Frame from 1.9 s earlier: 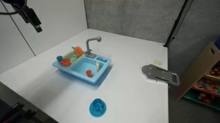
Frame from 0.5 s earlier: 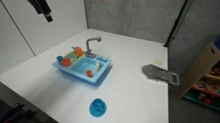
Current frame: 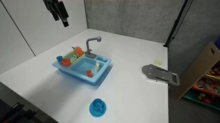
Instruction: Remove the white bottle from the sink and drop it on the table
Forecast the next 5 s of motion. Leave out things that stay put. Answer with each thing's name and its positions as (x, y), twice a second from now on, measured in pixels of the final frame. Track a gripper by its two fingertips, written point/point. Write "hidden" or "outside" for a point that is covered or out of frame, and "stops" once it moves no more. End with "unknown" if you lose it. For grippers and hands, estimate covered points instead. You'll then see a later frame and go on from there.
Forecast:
gripper: (66, 27)/(58, 21) (80, 34)/(70, 30) (84, 40)/(74, 36) (85, 41)/(75, 37) (89, 48)/(78, 44) (92, 55)/(82, 51) (97, 56)/(87, 53) (99, 59)/(90, 56) (99, 60)/(90, 56) (100, 62)/(90, 59) (102, 62)/(92, 59)

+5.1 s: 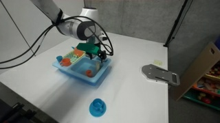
white bottle: (98, 67) (98, 67) (98, 67) (98, 67) (98, 66) (98, 65) (97, 63) (97, 62) (98, 63) (104, 77) (104, 87)
gripper: (102, 63)/(92, 59) (102, 63)/(92, 61) (101, 63)/(91, 61) (102, 64)/(93, 61) (101, 64)/(95, 63) (101, 64)/(97, 63) (100, 61)/(97, 60) (100, 59)/(97, 58) (102, 59)/(99, 58) (105, 61)/(105, 61) (107, 64)/(107, 64)

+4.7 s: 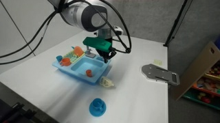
white bottle: (107, 83) (103, 89) (99, 94) stops
gripper: (106, 63)/(106, 63) (107, 65)/(106, 65) (109, 68)/(103, 65) (109, 71)/(98, 66) (108, 74)/(97, 68) (106, 70)/(95, 64) (99, 63)/(87, 58) (93, 60)/(80, 55) (93, 60)/(80, 55) (90, 53)/(76, 48) (81, 41)/(66, 38)

